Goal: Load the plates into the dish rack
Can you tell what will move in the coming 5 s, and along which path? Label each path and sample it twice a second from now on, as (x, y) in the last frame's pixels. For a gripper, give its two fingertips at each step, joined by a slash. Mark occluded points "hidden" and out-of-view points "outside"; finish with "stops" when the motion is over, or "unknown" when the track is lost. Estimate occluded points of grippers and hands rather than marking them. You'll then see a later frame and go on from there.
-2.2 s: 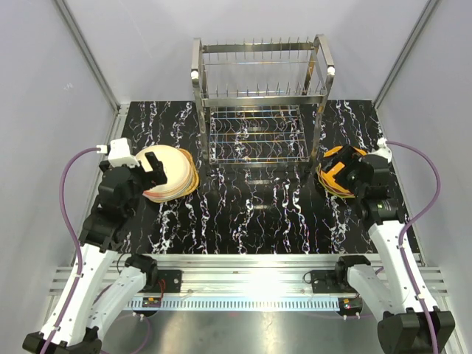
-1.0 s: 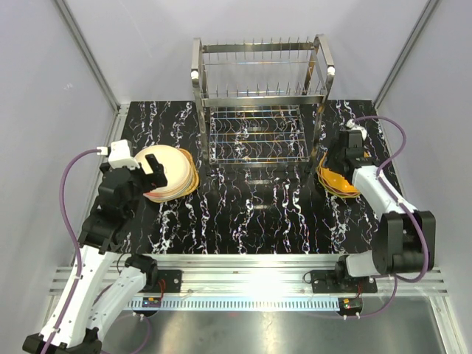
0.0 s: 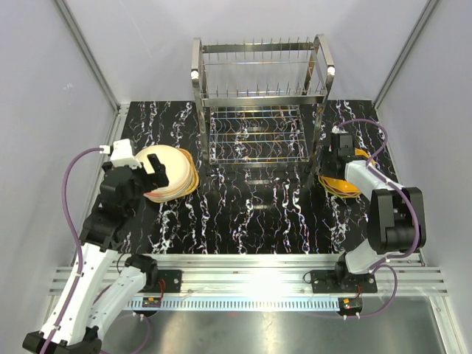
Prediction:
robot's right gripper: (320, 173)/(329, 174) (320, 174)/(327, 175) (322, 176)/(326, 176) (322, 174)/(323, 174) (321, 171)/(322, 172) (316, 174)/(325, 175) (319, 176)/(326, 177) (321, 173)/(324, 174) (326, 167)/(329, 168) (331, 157)/(332, 157) (332, 149)/(332, 149)

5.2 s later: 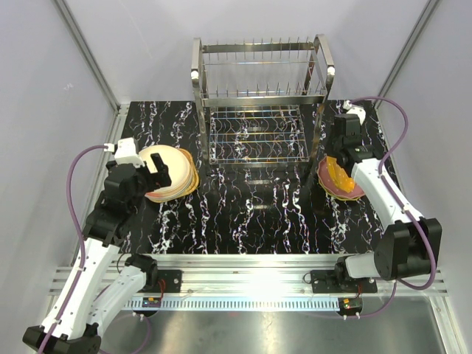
orange dotted plate: (344, 165) (338, 165) (332, 164) (324, 164) (318, 166) (306, 177) (297, 192) (296, 197) (296, 198) (297, 201) (285, 201)
robot's left gripper: (138, 171)/(166, 166) (138, 171)/(167, 166) (139, 171)/(168, 166) (141, 171)/(169, 167) (150, 172)/(178, 169) (194, 172)/(216, 173) (232, 182)/(252, 186) (259, 197)/(276, 200) (258, 198)/(272, 200) (272, 196)/(272, 196) (260, 195)/(260, 195)
robot's right gripper: (332, 147)/(332, 147) (334, 145)/(334, 145) (330, 147)/(331, 147) (326, 145)/(326, 145) (318, 148)/(318, 148) (312, 149)/(312, 149) (309, 154)/(309, 154) (306, 168)/(312, 171) (306, 176)/(313, 179) (306, 180)/(314, 183) (283, 193)/(296, 194)

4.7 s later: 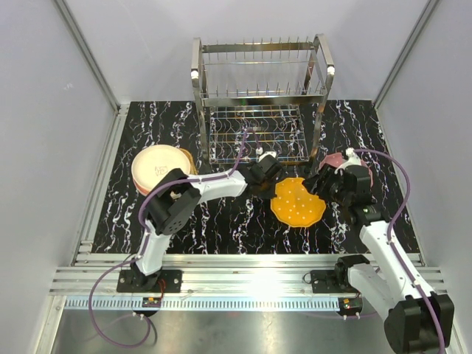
orange dotted plate: (298, 202) (278, 200) (262, 200) (257, 200) (254, 202) (250, 201) (250, 206) (253, 209) (251, 211) (248, 203) (226, 141)
robot's left gripper: (272, 196)/(272, 196) (251, 191)/(251, 191) (238, 189)/(239, 189) (235, 187)/(235, 187) (231, 189)/(232, 190) (232, 186)/(232, 187) (227, 184)/(233, 186) (219, 173)/(245, 179) (215, 163)/(241, 167) (153, 160)/(184, 162) (148, 175)/(179, 177)
robot's right gripper: (303, 182)/(313, 186) (273, 200)/(289, 199) (248, 220)/(268, 209) (237, 222)/(259, 209) (235, 218)/(255, 205) (238, 215)/(245, 210) (239, 216)/(245, 212) (244, 218)/(249, 215) (249, 222)/(254, 219) (241, 207)/(246, 203) (212, 139)/(218, 136)

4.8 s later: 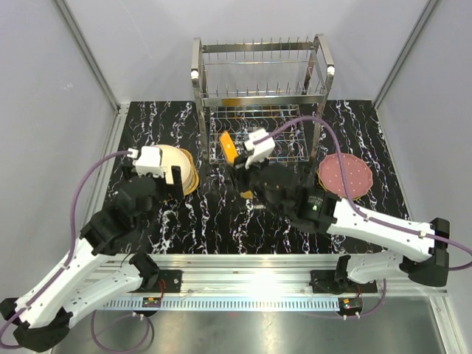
orange dotted plate: (236, 164) (207, 93) (218, 62) (223, 40) (217, 40) (213, 41) (212, 44) (211, 46) (210, 52) (208, 56) (208, 58)
robot's right gripper: (226, 163)/(232, 161) (197, 87)/(204, 84) (207, 34)/(214, 34) (212, 25)/(219, 24) (201, 33)/(206, 32) (205, 28)/(211, 28) (207, 28)/(213, 28) (203, 34)/(209, 34) (201, 43)/(207, 43) (198, 43)/(212, 42) (204, 28)/(229, 30)

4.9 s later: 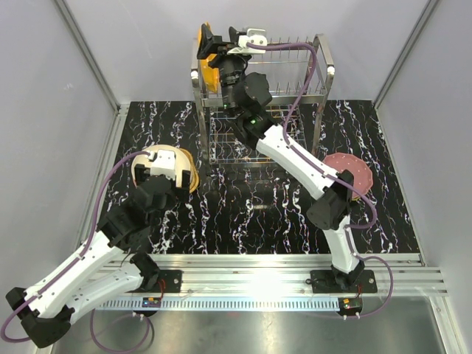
robot's right gripper: (204, 26)/(229, 28) (224, 36)/(251, 35) (317, 119)/(334, 121) (327, 171)/(341, 177) (321, 175)/(334, 181) (318, 171)/(329, 175) (318, 175)/(329, 179) (319, 178)/(326, 180) stops

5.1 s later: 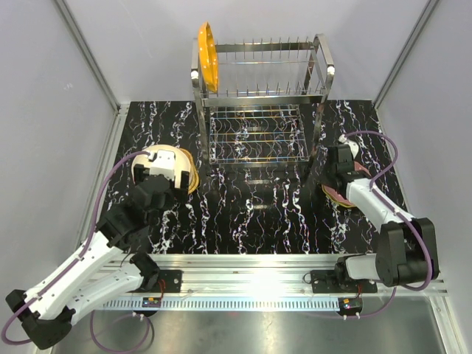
pink dotted plate: (347, 181) (348, 181) (347, 182) (345, 183) (343, 184) (338, 186) (331, 189) (326, 192) (322, 192) (316, 191) (309, 191)
robot's left gripper: (153, 177)/(183, 182) (153, 178)/(183, 182) (154, 178)/(183, 182) (154, 178)/(184, 182) (173, 176)/(202, 182) (197, 194)/(221, 198) (197, 196)/(221, 200) (196, 198)/(220, 201) (183, 193)/(209, 197) (166, 188)/(194, 193) (160, 187)/(189, 192)
robot's right gripper: (323, 179)/(328, 181) (321, 185)/(327, 187) (323, 182)/(326, 183) (323, 178)/(325, 178) (317, 182)/(318, 182) (312, 185)/(313, 185) (304, 190)/(305, 190) (301, 192)/(302, 192) (297, 194)/(298, 194) (291, 195)/(292, 195) (283, 194)/(284, 194)

